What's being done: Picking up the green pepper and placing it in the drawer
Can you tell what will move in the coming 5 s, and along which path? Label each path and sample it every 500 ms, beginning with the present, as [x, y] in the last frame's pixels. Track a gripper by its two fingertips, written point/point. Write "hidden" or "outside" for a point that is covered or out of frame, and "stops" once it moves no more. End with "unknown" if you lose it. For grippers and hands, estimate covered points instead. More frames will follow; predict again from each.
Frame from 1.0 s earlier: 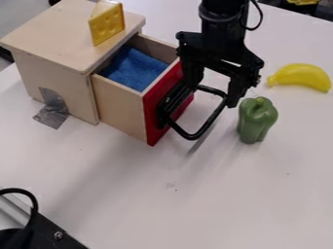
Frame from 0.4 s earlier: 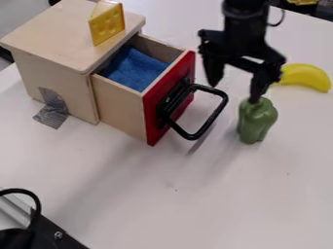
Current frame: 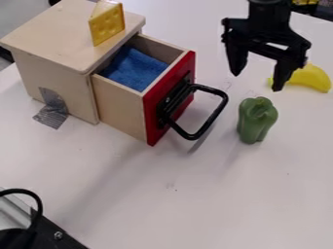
green pepper: [257, 120] [257, 120] [258, 122] [259, 127] [258, 130] [258, 130] [258, 130] [258, 131] [260, 133] [235, 91] [199, 82]
black gripper: [236, 75]/[276, 90] [249, 92]/[284, 108] [260, 102]/[280, 113] [263, 108]/[271, 113] [264, 109]/[271, 113] [258, 107]/[275, 115] [245, 105]/[278, 122] [245, 111]/[272, 126] [255, 122]/[266, 127] [232, 80]/[241, 84] [193, 71]/[203, 75]

